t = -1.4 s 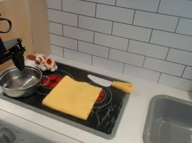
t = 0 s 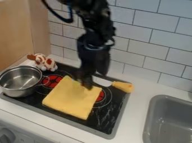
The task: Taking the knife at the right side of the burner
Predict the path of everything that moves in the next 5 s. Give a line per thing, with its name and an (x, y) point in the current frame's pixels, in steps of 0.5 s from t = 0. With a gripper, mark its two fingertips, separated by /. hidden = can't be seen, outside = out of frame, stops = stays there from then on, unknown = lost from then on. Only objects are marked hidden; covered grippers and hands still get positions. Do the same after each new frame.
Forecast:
yellow-handled toy knife: (112, 84) (112, 84) (112, 84) (112, 82) (112, 80) (108, 81) (107, 75) (110, 81) (122, 93) (125, 106) (131, 110)
black robot gripper: (89, 89)/(104, 75) (104, 92)/(117, 77) (118, 94)/(131, 78) (122, 92)/(131, 81) (124, 89)/(130, 81) (118, 91)/(126, 82) (112, 86)/(123, 78) (114, 97)/(128, 90) (120, 110)/(138, 110) (119, 121)/(137, 125) (125, 123)/(143, 130)

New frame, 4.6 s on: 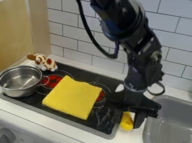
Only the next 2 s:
yellow-handled toy knife: (124, 109) (131, 110) stops
black robot gripper: (118, 123)/(136, 128) (124, 123)/(142, 130) (122, 123)/(144, 131) (123, 122)/(152, 132) (125, 113)/(157, 122)

